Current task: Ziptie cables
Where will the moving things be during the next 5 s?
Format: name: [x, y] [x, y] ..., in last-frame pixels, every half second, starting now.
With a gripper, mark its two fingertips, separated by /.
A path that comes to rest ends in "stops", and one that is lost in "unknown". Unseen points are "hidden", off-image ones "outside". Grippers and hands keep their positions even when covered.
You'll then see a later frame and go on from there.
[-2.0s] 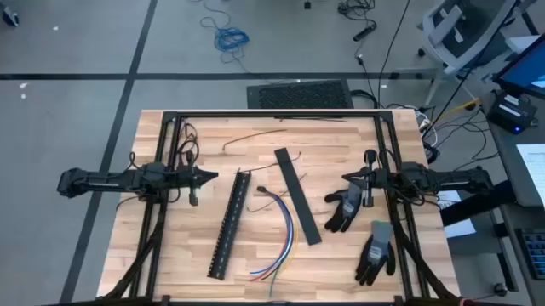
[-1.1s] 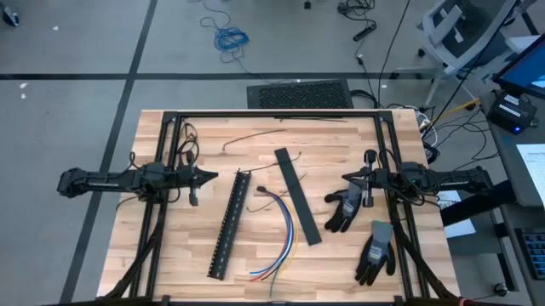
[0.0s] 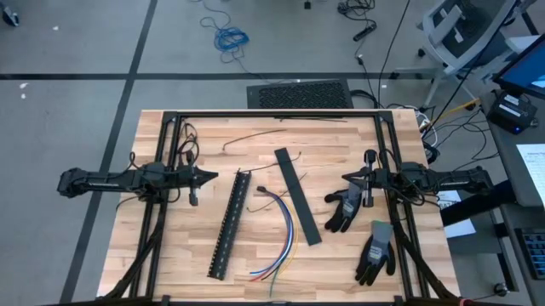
robot's left gripper: [219, 176]/[219, 176] [219, 176]/[219, 176] [219, 176]/[219, 176] [219, 176]/[219, 176] [219, 176]/[219, 176] [219, 176]/[219, 176] [219, 174]/[219, 174] [220, 180]/[220, 180] [224, 171]/[224, 171] [252, 145]/[252, 145] [262, 135]/[266, 139]

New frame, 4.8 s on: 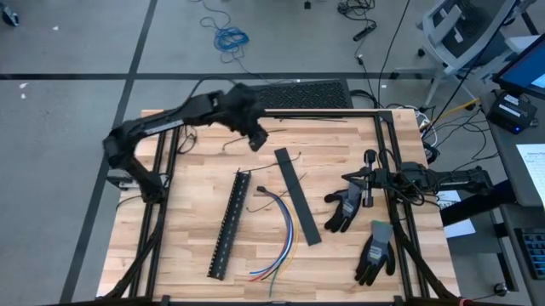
black zip tie: [271, 166] [271, 166] [273, 170] [275, 173] [275, 174] [275, 175] [274, 176] [274, 173] [274, 169] [276, 163] [283, 160]
robot's left gripper: [266, 134]/[267, 136] [262, 148]/[266, 150] [254, 166]/[259, 169] [257, 169]/[262, 171] [257, 172]/[261, 177] [257, 175]/[259, 182] [259, 177]/[258, 183] [259, 180]/[259, 180] [263, 170]/[263, 170] [273, 167]/[273, 167] [286, 177]/[286, 177]

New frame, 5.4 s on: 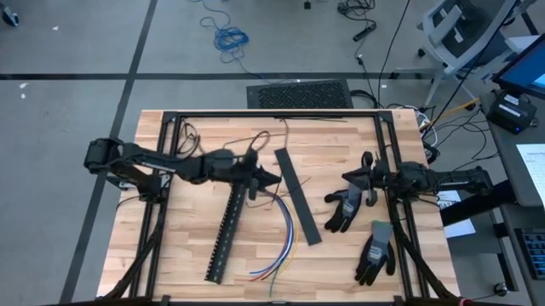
black zip tie: [284, 162] [282, 163] [281, 165] [279, 167] [276, 175] [275, 175] [275, 171] stops
robot's left gripper: [281, 180]/[281, 180] [272, 185]/[272, 185] [274, 189]/[274, 189] [278, 186]/[278, 186] [270, 196]/[270, 196] [270, 195]/[270, 195] [271, 192]/[271, 192] [272, 192]/[272, 192] [270, 191]/[270, 191] stops
robot's right gripper: [342, 175]/[342, 175] [344, 157]/[344, 157] [323, 163]/[323, 162] [293, 145]/[294, 144] [280, 141]/[278, 139] [291, 143]/[291, 138] [284, 147]/[283, 144] [275, 142]/[274, 139] stops

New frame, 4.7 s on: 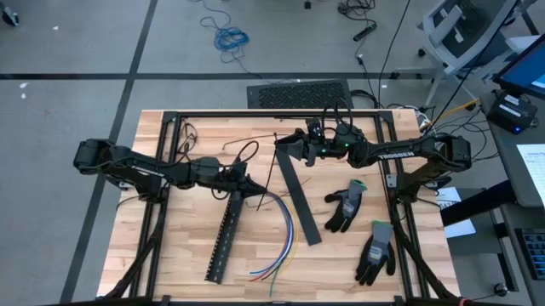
black zip tie: [271, 172] [271, 171] [271, 170] [271, 170] [271, 171] [271, 172] [271, 172] [274, 175] [277, 159] [276, 158] [270, 163]
robot's left gripper: [267, 192]/[267, 192] [267, 192]/[267, 192] [267, 192]/[267, 192] [267, 191]/[267, 191] [266, 193]/[266, 193] [266, 193]/[266, 193] [267, 192]/[267, 192] [267, 179]/[266, 186] [258, 142]/[259, 147] [251, 128]/[246, 130] [249, 138]/[241, 141]
robot's right gripper: [276, 145]/[275, 142] [275, 144]/[275, 142] [276, 143]/[275, 142] [276, 143]/[275, 142] [276, 143]/[275, 141] [276, 142]/[276, 142] [276, 142]/[276, 142] [275, 152]/[275, 152] [277, 145]/[277, 145] [274, 142]/[274, 142] [276, 154]/[276, 154]

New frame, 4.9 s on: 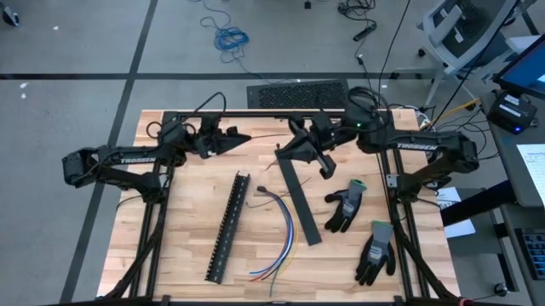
black zip tie: [273, 161] [257, 172] [254, 175] [250, 178] [248, 180] [247, 179] [244, 179] [246, 175] [248, 172] [250, 167] [252, 159]
robot's left gripper: [250, 139]/[244, 142] [252, 151]/[241, 151] [260, 169]/[248, 167] [265, 172]/[252, 169] [261, 178]/[247, 174] [266, 179]/[253, 175] [259, 181]/[258, 181] [258, 181]/[258, 181] [258, 181]/[258, 181] [260, 176]/[260, 176] [263, 171]/[263, 171]
robot's right gripper: [279, 154]/[279, 154] [271, 149]/[271, 149] [274, 148]/[274, 148] [275, 149]/[275, 149] [277, 149]/[277, 149] [277, 145]/[277, 145] [280, 148]/[280, 148] [279, 147]/[279, 147] [282, 145]/[272, 140] [282, 137]/[272, 132] [293, 153]/[287, 151]

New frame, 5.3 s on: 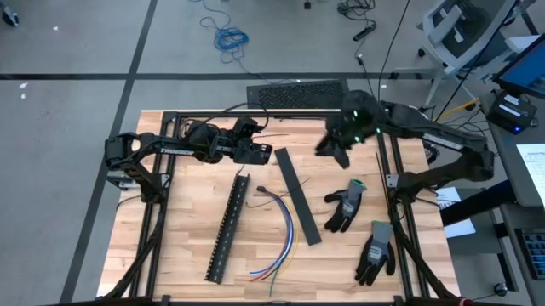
black zip tie: [253, 152] [260, 138] [266, 138] [267, 138] [270, 140] [273, 142] [284, 144] [285, 144] [282, 149] [278, 148] [275, 147]
robot's left gripper: [263, 164]/[263, 164] [272, 139]/[272, 139] [284, 133]/[284, 133] [284, 130]/[284, 130] [283, 128]/[283, 128] [278, 126]/[278, 126] [266, 99]/[265, 100] [270, 139]/[268, 144] [271, 140]/[270, 145] [279, 139]/[278, 147] [280, 136]/[279, 143]
robot's right gripper: [316, 156]/[316, 152] [295, 155]/[298, 151] [278, 151]/[283, 144] [264, 155]/[271, 144] [263, 146]/[268, 139] [270, 143]/[270, 143] [283, 146]/[283, 146] [279, 143]/[279, 143] [277, 150]/[277, 150] [271, 149]/[271, 149] [271, 148]/[271, 148]

